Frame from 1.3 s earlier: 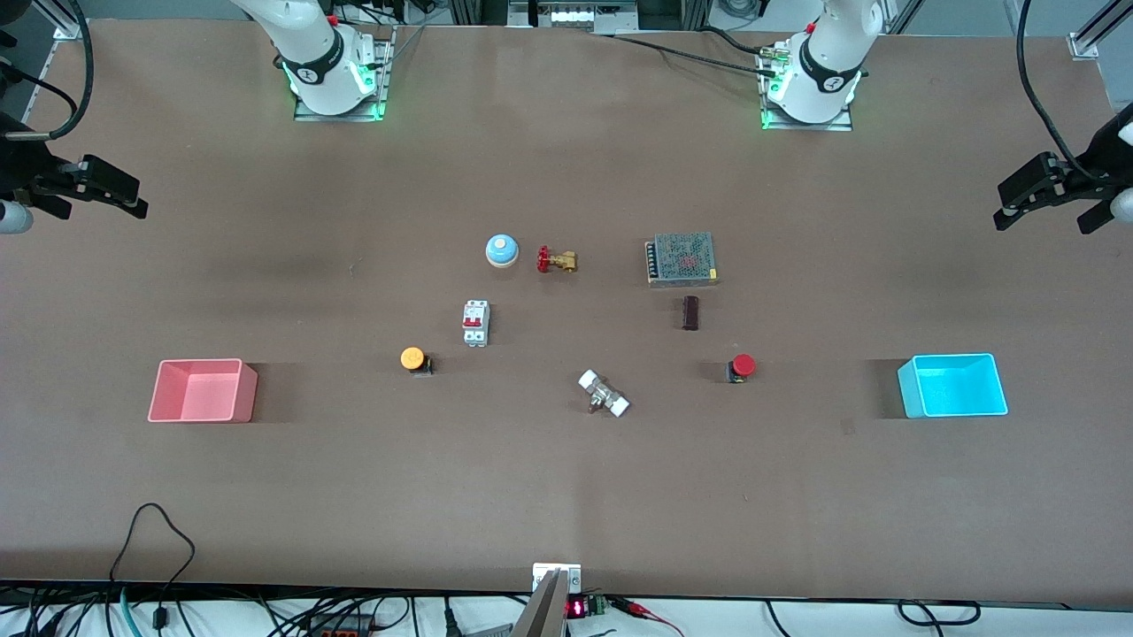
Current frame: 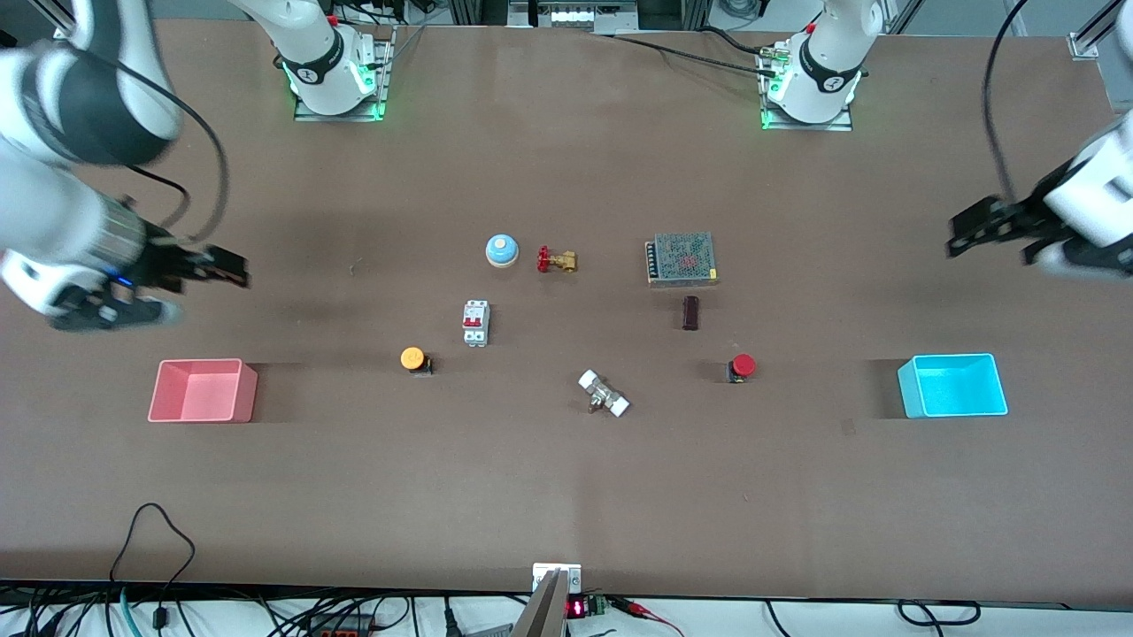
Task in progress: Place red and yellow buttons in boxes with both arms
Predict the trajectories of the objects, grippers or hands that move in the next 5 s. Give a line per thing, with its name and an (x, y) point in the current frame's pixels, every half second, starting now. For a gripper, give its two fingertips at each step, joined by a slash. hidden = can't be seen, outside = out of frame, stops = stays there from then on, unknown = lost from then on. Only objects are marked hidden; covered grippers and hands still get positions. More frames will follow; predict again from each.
yellow push button: (416, 361) (416, 361) (416, 361) (416, 361) (416, 361) (416, 361) (402, 363) (359, 369) (316, 375) (211, 380) (177, 376)
red push button: (742, 368) (742, 368) (742, 368) (742, 368) (747, 371) (751, 373) (778, 375) (849, 376) (921, 377) (950, 378) (941, 382)
robot's left gripper: (951, 251)/(1021, 258) (830, 318)/(889, 324) (752, 359)/(803, 358) (728, 368)/(776, 364) (722, 367)/(760, 363) (732, 368)/(753, 366) (773, 380)/(794, 377) (866, 382)/(889, 380) (943, 382)/(967, 382) (949, 378)/(970, 379) (930, 384)/(960, 386)
robot's right gripper: (183, 288)/(243, 283) (317, 334)/(371, 320) (371, 343)/(421, 338) (380, 348)/(428, 346) (386, 361)/(433, 358) (388, 364)/(433, 362) (397, 364)/(428, 363) (402, 365)/(423, 364) (364, 381)/(388, 381) (195, 387)/(221, 387) (162, 374)/(186, 375)

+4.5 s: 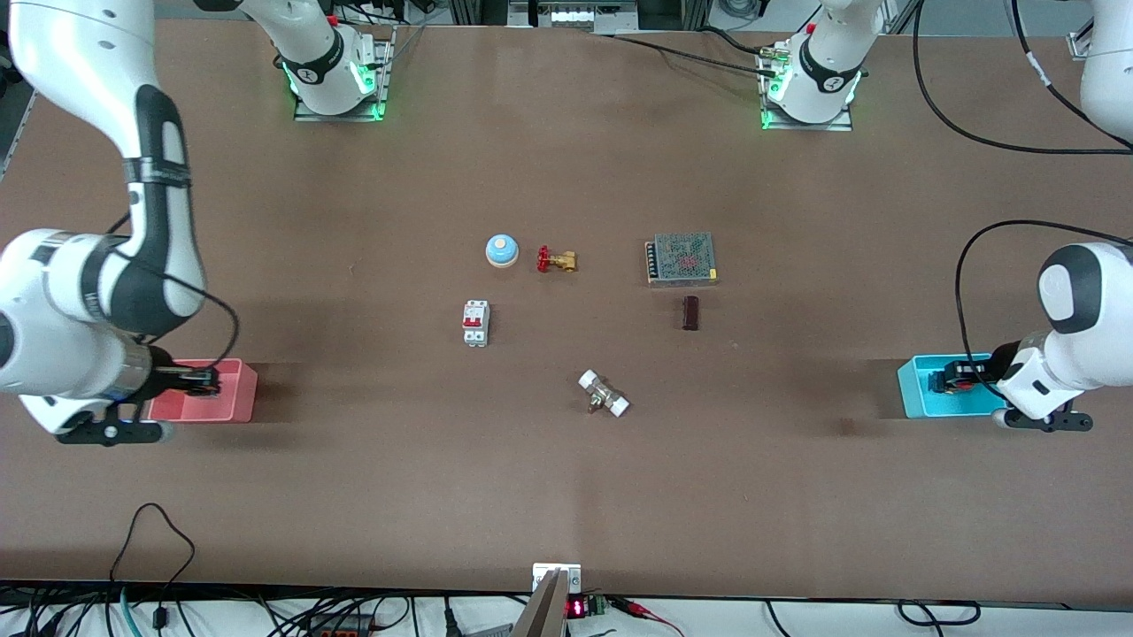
yellow push button: (198, 380) (175, 375) (192, 381) (207, 383) stops
robot's left gripper: (946, 379)/(968, 380) (930, 385)/(962, 387) (948, 393)/(992, 396) (966, 350)/(1030, 353) (988, 297)/(1062, 299) (985, 254)/(1062, 256) (998, 220)/(1073, 223) (994, 212)/(1070, 215) (1002, 234)/(1081, 239) (1005, 231)/(1083, 235) (1008, 227)/(1087, 230)
robot's right gripper: (187, 384)/(213, 385) (165, 375)/(189, 376) (184, 384)/(207, 385) (196, 384)/(218, 384) (206, 386)/(227, 387) (202, 386)/(230, 388) (172, 389)/(221, 391) (126, 369)/(181, 371) (116, 308)/(178, 301) (73, 255)/(143, 252) (66, 239)/(136, 238)

